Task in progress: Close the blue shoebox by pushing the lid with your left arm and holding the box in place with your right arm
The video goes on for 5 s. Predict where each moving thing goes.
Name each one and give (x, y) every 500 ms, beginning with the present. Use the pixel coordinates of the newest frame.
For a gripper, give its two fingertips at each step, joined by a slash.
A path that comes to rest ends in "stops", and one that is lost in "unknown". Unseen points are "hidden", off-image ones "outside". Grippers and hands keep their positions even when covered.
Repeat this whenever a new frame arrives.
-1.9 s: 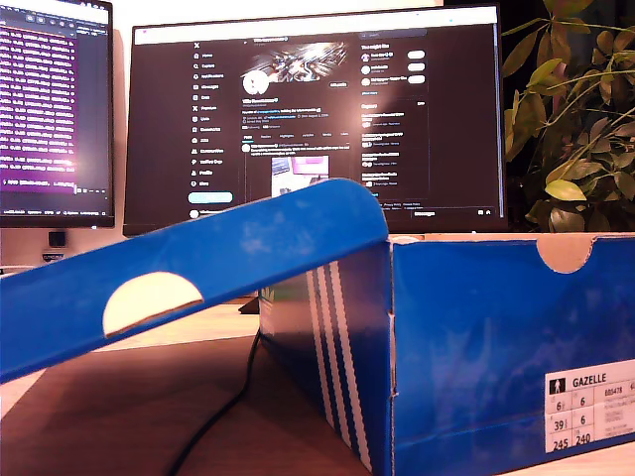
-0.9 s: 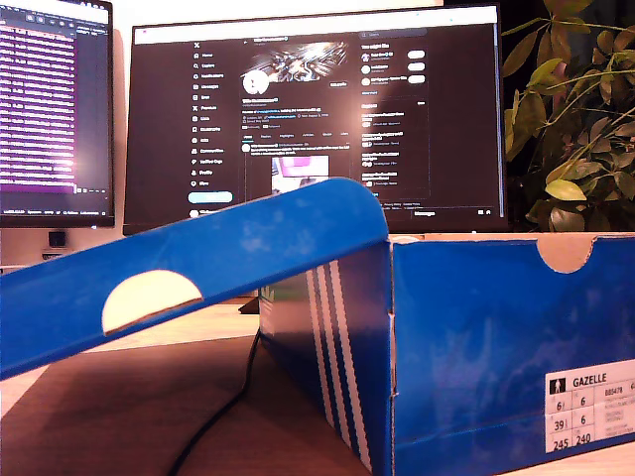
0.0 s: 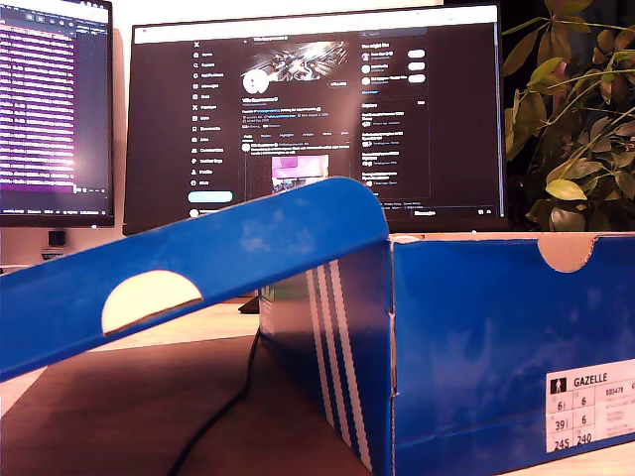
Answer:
blue shoebox: (392, 322) (392, 322) (392, 319) (394, 302) (402, 276) (418, 267) (427, 268) (440, 291) (460, 330) (460, 336) (459, 342)
left gripper: outside outside outside (43, 274)/(39, 282) (128, 134)/(122, 142) (202, 31)/(196, 36) outside outside (298, 33)/(293, 40) outside outside
right gripper: outside outside (584, 213)/(592, 219) (555, 249)/(564, 253) (533, 245)/(542, 249) (543, 212)/(552, 217) (558, 142)/(565, 146) (549, 109)/(556, 113) (531, 108)/(539, 112) (523, 124)/(533, 129) (516, 141)/(528, 147)

